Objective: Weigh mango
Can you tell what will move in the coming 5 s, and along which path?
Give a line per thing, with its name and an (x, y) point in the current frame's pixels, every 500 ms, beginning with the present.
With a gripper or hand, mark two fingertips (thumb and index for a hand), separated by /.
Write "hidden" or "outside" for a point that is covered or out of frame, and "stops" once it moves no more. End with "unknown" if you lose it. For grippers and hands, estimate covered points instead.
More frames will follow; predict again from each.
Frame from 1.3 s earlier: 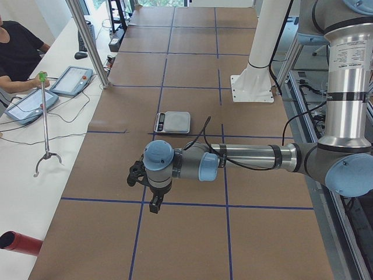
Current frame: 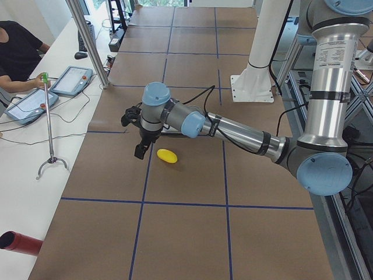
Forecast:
yellow mango: (167, 156) (167, 156) (167, 156) (168, 155) (167, 153) (164, 140) (160, 121) (158, 102) (169, 93) (169, 102) (170, 111)
black robot gripper: (138, 159)/(142, 155) (151, 160)/(153, 155) (160, 161)/(163, 155) (163, 162)/(165, 154) (164, 160)/(167, 152) (162, 148)/(164, 140) (159, 129)/(161, 121) (158, 110)/(159, 103) (170, 101)/(170, 94) (170, 109)/(170, 102) (170, 117)/(171, 111)
human hand on the left: (45, 76)/(50, 83) (45, 77)/(49, 84) (45, 77)/(48, 85) (43, 75)/(45, 84) (41, 72)/(42, 80) (40, 64)/(42, 67) (44, 60)/(47, 63) (50, 56)/(53, 59) (76, 52)/(81, 55) stops
human hand on the right: outside outside outside outside outside outside outside outside (55, 25)/(58, 25) (63, 27)/(67, 27) (71, 29)/(75, 29)

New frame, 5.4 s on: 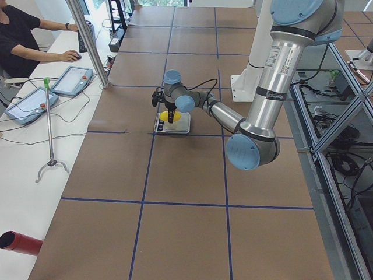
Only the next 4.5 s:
black robot gripper: (170, 123)/(171, 117) (170, 120)/(170, 114) (169, 118)/(170, 112) (167, 114)/(168, 109) (150, 104)/(152, 100) (131, 147)/(134, 141) (136, 175)/(139, 169) (147, 198)/(150, 192) (158, 221)/(160, 215) (160, 219)/(162, 214)

